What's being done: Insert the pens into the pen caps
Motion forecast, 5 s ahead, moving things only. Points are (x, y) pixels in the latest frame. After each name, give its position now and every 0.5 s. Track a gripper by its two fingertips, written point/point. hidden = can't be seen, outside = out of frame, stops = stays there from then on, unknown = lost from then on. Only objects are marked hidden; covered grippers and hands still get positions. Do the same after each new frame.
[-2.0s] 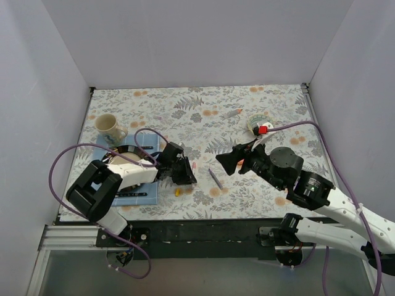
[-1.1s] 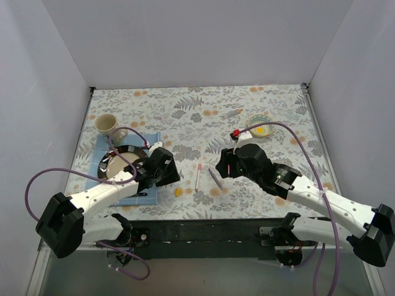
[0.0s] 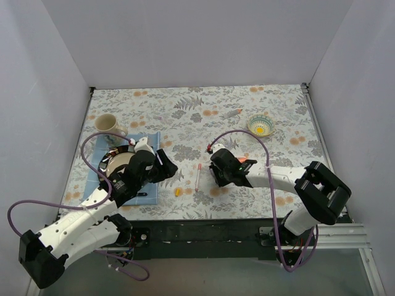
purple pen: (215, 179) (213, 174) (212, 172) (207, 173) (206, 173) (206, 169) (211, 165) (215, 164) stops
robot's left gripper: (165, 170)/(176, 166) (185, 167)/(196, 164) (199, 161)/(209, 158) (203, 163)/(208, 161) (208, 163)/(210, 163) (201, 157)/(214, 154) (161, 120)/(172, 107) (154, 121)/(160, 111) (152, 121)/(157, 111) (151, 123)/(157, 115) (149, 126)/(153, 121)
robot's right gripper: (217, 180)/(217, 180) (213, 173)/(213, 173) (211, 172)/(211, 172) (208, 174)/(208, 174) (203, 177)/(206, 176) (204, 176)/(204, 176) (209, 173)/(209, 173) (214, 172)/(214, 172) stops

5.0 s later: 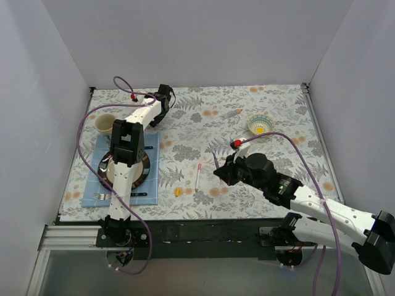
purple pen: (217, 164) (218, 163) (213, 167) (205, 168) (199, 170) (195, 168) (193, 167) (191, 166) (189, 167) stops
robot's left gripper: (149, 126)/(153, 121) (151, 125)/(153, 123) (179, 126)/(182, 125) (190, 146)/(192, 146) (189, 144)/(190, 144) (189, 144)/(190, 144) (189, 145)/(190, 145) (188, 146)/(189, 146) (186, 147)/(187, 147) stops
robot's right gripper: (216, 171)/(216, 171) (217, 170)/(217, 170) (212, 170)/(212, 170) (203, 173)/(203, 173) (195, 175)/(195, 175) (191, 174)/(191, 174) (189, 173)/(189, 173) (187, 170)/(187, 170) (185, 172)/(185, 172) stops

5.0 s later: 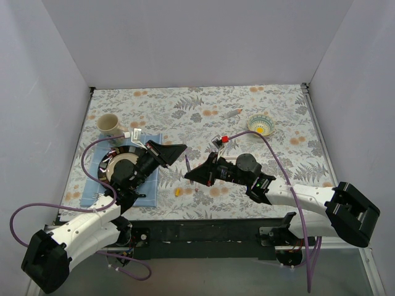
purple pen: (189, 169) (189, 169) (189, 169) (188, 168) (188, 168) (188, 168) (186, 168) (186, 164) (191, 159) (195, 165) (196, 166)
translucent purple pen cap: (186, 147) (186, 148) (186, 150) (186, 150) (185, 150) (185, 150) (183, 152) (184, 152) (190, 144) (193, 151) (194, 154)
robot's left gripper: (185, 145)/(186, 144) (185, 146)/(186, 146) (185, 148)/(186, 148) (185, 148)/(186, 148) (184, 147)/(185, 148) (184, 147)/(185, 147) (183, 149)/(184, 150) (184, 150)/(185, 150) (186, 148)/(192, 154) (191, 142)/(197, 149) (198, 146)/(198, 147)
robot's right gripper: (185, 174)/(185, 174) (185, 174)/(185, 174) (185, 174)/(185, 174) (185, 173)/(185, 173) (185, 173)/(185, 173) (184, 173)/(184, 173) (184, 172)/(184, 172) (182, 166)/(182, 166) (187, 162)/(187, 162) (191, 169)/(191, 169) (192, 170)/(192, 170)

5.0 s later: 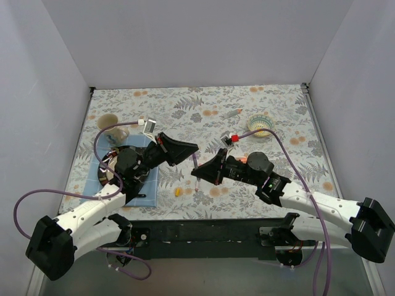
purple pen: (196, 166) (193, 162) (197, 160) (208, 163) (214, 171) (215, 176) (216, 182) stops
translucent purple pen cap: (194, 154) (188, 152) (193, 152) (206, 155) (215, 163) (216, 168) (217, 173) stops
robot's left gripper: (198, 146)/(198, 147) (190, 144)/(191, 145) (194, 144)/(194, 144) (208, 140)/(210, 140) (212, 167)/(215, 167) (208, 167)/(213, 167) (195, 160)/(213, 158) (181, 150)/(203, 149) (174, 150)/(196, 150) stops
robot's right gripper: (192, 170)/(192, 170) (191, 164)/(191, 164) (197, 163)/(197, 163) (214, 177)/(221, 166) (222, 178)/(234, 171) (221, 178)/(232, 172) (225, 174)/(238, 171) (227, 146)/(239, 147) (224, 154)/(232, 161) (226, 154)/(231, 161) (228, 160)/(231, 164)

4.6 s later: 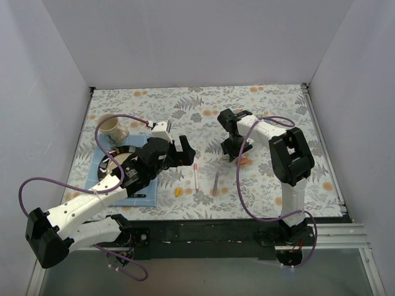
white pen with yellow tip: (234, 158) (232, 159) (226, 162) (215, 166) (207, 169) (206, 171) (209, 169) (217, 165) (222, 165) (226, 163) (227, 165)
robot's left gripper: (172, 151)/(195, 151) (173, 150)/(195, 150) (180, 157)/(199, 153) (198, 159)/(214, 157) (208, 157)/(211, 157) (210, 160)/(212, 159) (187, 156)/(203, 153) (171, 180)/(181, 178) (175, 188)/(184, 189) (173, 188)/(181, 190) (179, 190)/(181, 192)
robot's right gripper: (226, 155)/(231, 161) (229, 162)/(231, 163) (223, 165)/(223, 165) (211, 172)/(211, 172) (206, 171)/(206, 171) (203, 174)/(203, 174) (206, 174)/(206, 174) (215, 172)/(215, 172) (217, 173)/(217, 172) (222, 169)/(222, 169) (222, 171)/(223, 171)

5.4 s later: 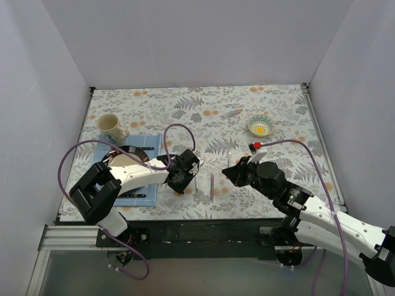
white pen with yellow tip: (229, 164) (235, 164) (239, 163) (241, 161) (243, 161) (244, 161) (245, 162) (246, 163) (246, 162) (246, 163) (235, 169)
yellow pen cap: (179, 192) hidden hidden (181, 179) stops
robot's left gripper: (179, 190)/(181, 191) (179, 180)/(179, 182) (184, 171)/(182, 188) (180, 135)/(197, 151) (173, 143)/(192, 131) (173, 174)/(184, 166) (172, 182)/(182, 173) (174, 184)/(184, 176) (176, 184)/(181, 180) (176, 184)/(179, 181) (178, 180)/(180, 178)
robot's right gripper: (225, 170)/(225, 170) (230, 169)/(231, 169) (236, 166)/(237, 166) (236, 166)/(236, 166) (239, 165)/(239, 165) (239, 167)/(239, 167) (239, 167)/(239, 167) (239, 168)/(239, 168) (240, 168)/(240, 168) (239, 168)/(239, 168) (230, 175)/(231, 174)

